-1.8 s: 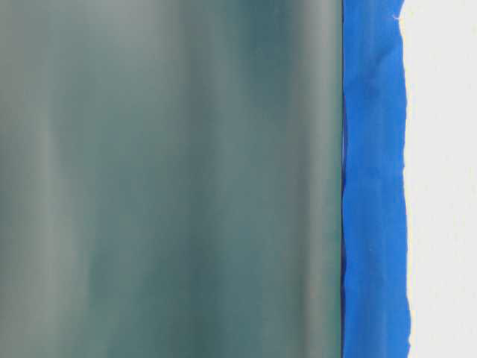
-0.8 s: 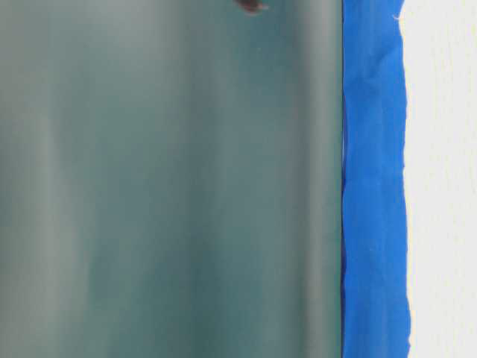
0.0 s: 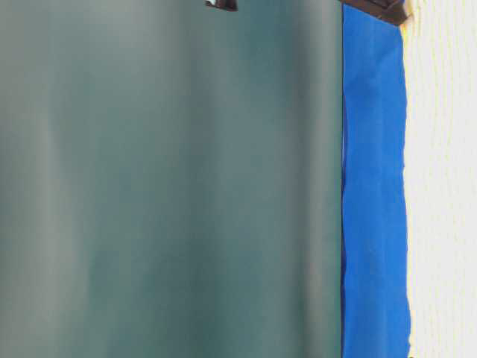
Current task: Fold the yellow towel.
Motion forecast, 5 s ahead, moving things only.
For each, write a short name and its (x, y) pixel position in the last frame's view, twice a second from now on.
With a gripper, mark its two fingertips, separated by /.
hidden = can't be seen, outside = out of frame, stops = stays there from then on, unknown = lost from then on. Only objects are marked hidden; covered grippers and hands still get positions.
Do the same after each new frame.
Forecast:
yellow checked towel: (442, 176) (439, 180) (436, 173) (427, 174) (419, 175) (418, 178) (447, 166) (471, 164) stops
left gripper: (408, 16)/(403, 22) (408, 16)/(404, 22) (394, 19)/(388, 25) outside outside outside outside outside outside outside outside
right gripper: outside (413, 341)/(407, 335) (413, 357)/(407, 354) outside outside outside outside outside outside outside outside

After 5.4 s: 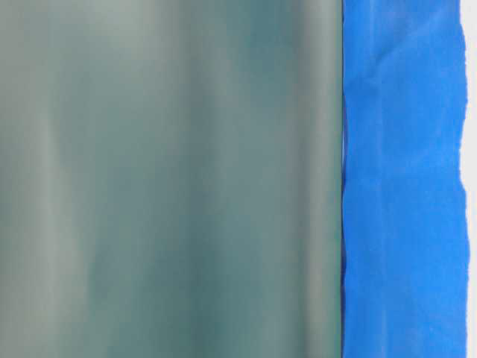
yellow checked towel: (471, 166) (468, 175) (439, 182) (408, 186) (400, 184) (395, 171) (381, 148) (370, 83) (371, 62) (378, 47) (388, 66)
left gripper: outside outside outside outside (306, 32)/(300, 38) (294, 72)/(288, 78) (273, 136)/(268, 142) (270, 142)/(264, 147) (272, 128)/(267, 134) (274, 106)/(269, 112) (297, 133)/(291, 139)
right gripper: outside outside outside outside outside outside (332, 151)/(318, 142) (342, 35)/(325, 26) (349, 5)/(332, 0) (356, 0)/(339, 0) (398, 21)/(381, 14)

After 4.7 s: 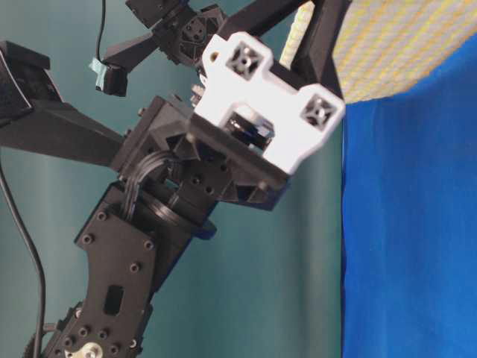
yellow checked towel: (382, 43) (391, 80) (421, 151) (422, 165) (423, 178) (424, 186) (424, 186) (424, 186) (424, 186) (425, 186) (421, 186)
left gripper: (275, 101)/(270, 107) (310, 153)/(305, 159) (311, 184)/(306, 190) (300, 176)/(293, 181) (289, 167)/(280, 172) (269, 130)/(261, 135) (274, 101)/(265, 108) (316, 125)/(306, 131) (363, 140)/(355, 147) (374, 143)/(368, 150) (367, 144)/(362, 150)
right gripper: (358, 0)/(341, 0) (422, 33)/(406, 23) (476, 170)/(463, 159) (410, 194)/(396, 183) (342, 217)/(328, 206) (291, 249)/(277, 240) (293, 253)/(280, 244) (326, 228)/(315, 221) (366, 223)/(357, 218) (374, 223)/(368, 218) (364, 224)/(359, 219)

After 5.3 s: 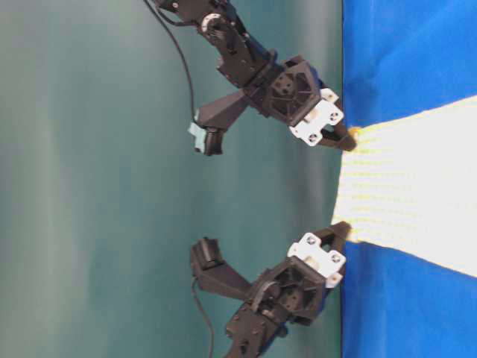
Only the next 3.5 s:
yellow checked towel: (414, 186) (409, 185) (414, 186) (436, 181) (445, 183) (449, 189) (449, 187) (449, 184)
left gripper: (356, 145)/(351, 151) (341, 144)/(335, 150) (359, 136)/(352, 143) (411, 111)/(403, 120) (449, 107)/(441, 117) (476, 107)/(473, 120) (451, 97)/(434, 116) (410, 84)/(372, 107)
right gripper: (350, 226)/(344, 222) (347, 227)/(341, 223) (370, 245)/(361, 239) (434, 252)/(423, 243) (464, 265)/(453, 255) (476, 275)/(467, 261) (442, 300)/(426, 276) (386, 328)/(361, 299)

